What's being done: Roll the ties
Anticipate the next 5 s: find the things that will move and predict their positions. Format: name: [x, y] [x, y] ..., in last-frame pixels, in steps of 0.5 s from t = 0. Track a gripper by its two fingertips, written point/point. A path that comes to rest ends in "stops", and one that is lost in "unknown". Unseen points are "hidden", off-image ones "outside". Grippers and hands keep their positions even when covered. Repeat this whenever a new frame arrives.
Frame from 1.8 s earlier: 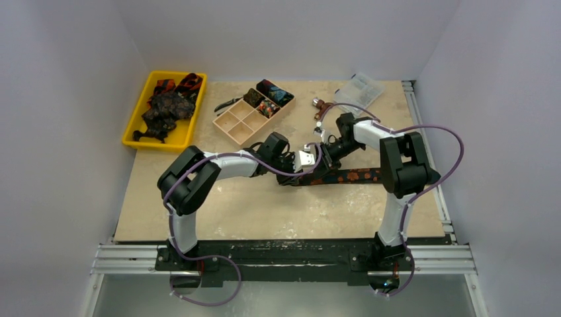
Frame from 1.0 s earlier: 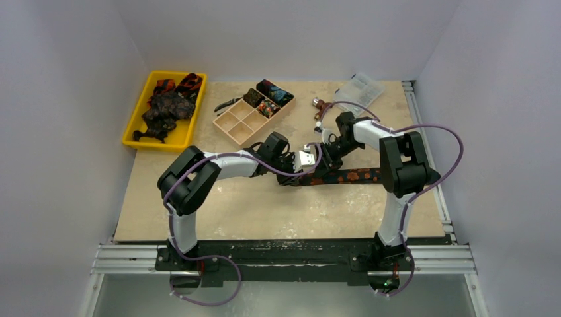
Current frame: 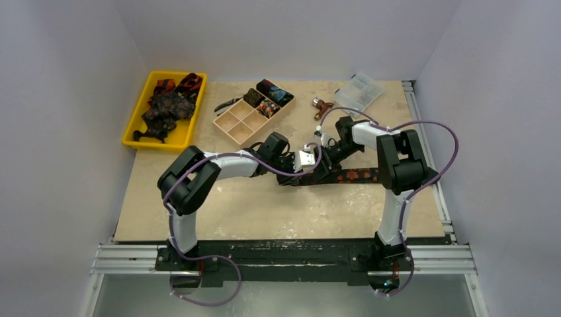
robot's left gripper: [296, 178]/[297, 183] [296, 178]/[297, 183] [296, 178]/[297, 183] [294, 176]/[296, 187] [297, 175]/[300, 189] [303, 181]/[304, 186] [303, 177]/[304, 183] [303, 178]/[304, 184] [302, 175]/[304, 187] [313, 175]/[316, 186] [306, 178]/[307, 184]
robot's right gripper: [312, 182]/[315, 182] [298, 175]/[304, 178] [299, 177]/[299, 177] [301, 181]/[301, 181] [306, 183]/[306, 183] [306, 183]/[306, 183] [309, 176]/[315, 176] [306, 177]/[306, 177] [314, 179]/[314, 179] [315, 179]/[315, 179] [315, 171]/[320, 171]

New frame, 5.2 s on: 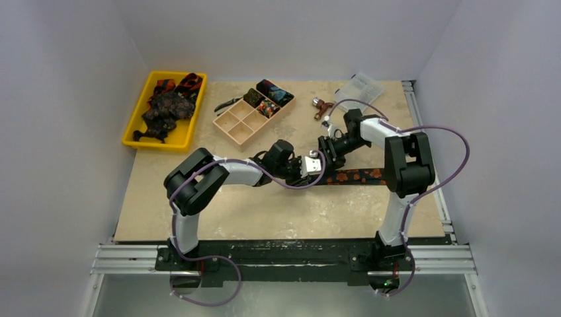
robot's right gripper: [313, 172]/[319, 173] [309, 178]/[309, 178] [315, 182]/[315, 182] [316, 182]/[316, 182] [315, 174]/[321, 175] [311, 179]/[311, 179] [318, 179]/[318, 179] [318, 180]/[320, 180] [314, 177]/[319, 178] [315, 180]/[315, 180] [323, 183]/[323, 183]

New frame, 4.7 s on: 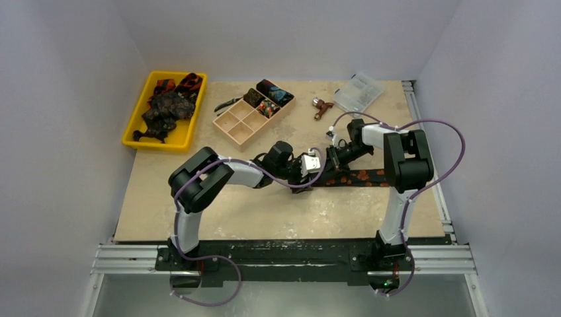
dark tie with orange flowers: [357, 178] [357, 181] [352, 183] [352, 182] [350, 178] [349, 175] [349, 175] [350, 178] [345, 181] [343, 180] [338, 180]
robot's left gripper: [310, 176]/[313, 189] [317, 175]/[319, 188] [308, 183]/[309, 198] [312, 187]/[312, 193] [308, 180]/[310, 186] [309, 179]/[310, 187] [312, 176]/[316, 190] [318, 177]/[320, 183] [313, 179]/[314, 186] [313, 179]/[314, 186] [307, 184]/[307, 191]
robot's right gripper: [321, 181]/[321, 181] [323, 185]/[323, 185] [315, 192]/[315, 192] [315, 192]/[316, 192] [314, 177]/[320, 178] [312, 177]/[312, 177] [318, 176]/[318, 176] [320, 177]/[320, 177] [329, 174]/[329, 174] [325, 185]/[325, 185] [324, 185]/[324, 186]

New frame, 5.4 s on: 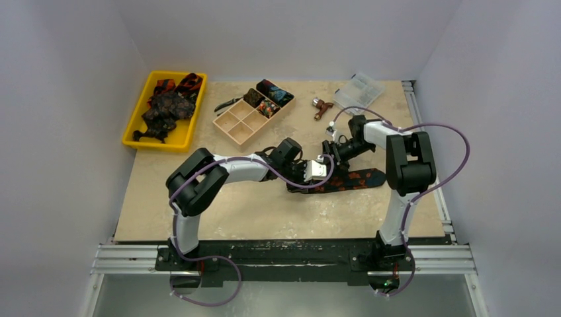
robot's right gripper: [316, 176]/[323, 178] [308, 181]/[312, 182] [309, 183]/[309, 183] [314, 187]/[314, 187] [316, 188]/[316, 188] [311, 183]/[311, 183] [309, 174]/[315, 174] [308, 180]/[308, 180] [317, 185]/[317, 185] [317, 187]/[317, 187] [317, 179]/[320, 179]

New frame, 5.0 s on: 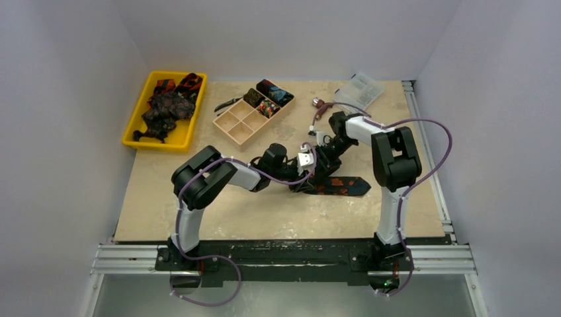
robot's right gripper: [316, 181]/[319, 180] [337, 189]/[343, 187] [339, 194]/[341, 194] [338, 187]/[338, 187] [340, 192]/[340, 192] [339, 193]/[339, 193] [340, 187]/[340, 187] [336, 172]/[343, 170] [321, 168]/[326, 170] [311, 175]/[313, 176] [313, 178]/[313, 178]

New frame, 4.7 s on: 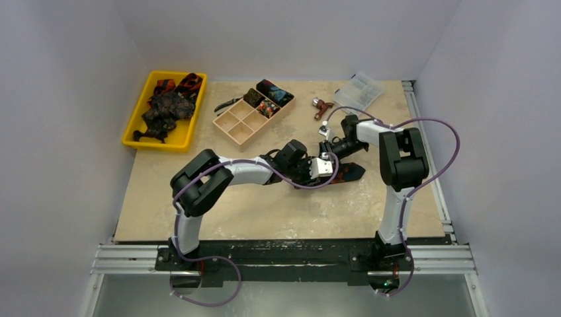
robot's right gripper: [312, 176]/[313, 176] [313, 179]/[313, 179] [315, 182]/[315, 182] [317, 183]/[317, 183] [317, 183]/[317, 183] [322, 175]/[327, 176] [316, 176]/[317, 176] [320, 178]/[320, 178] [323, 178]/[323, 178] [329, 177]/[330, 178] [327, 181]/[329, 182]

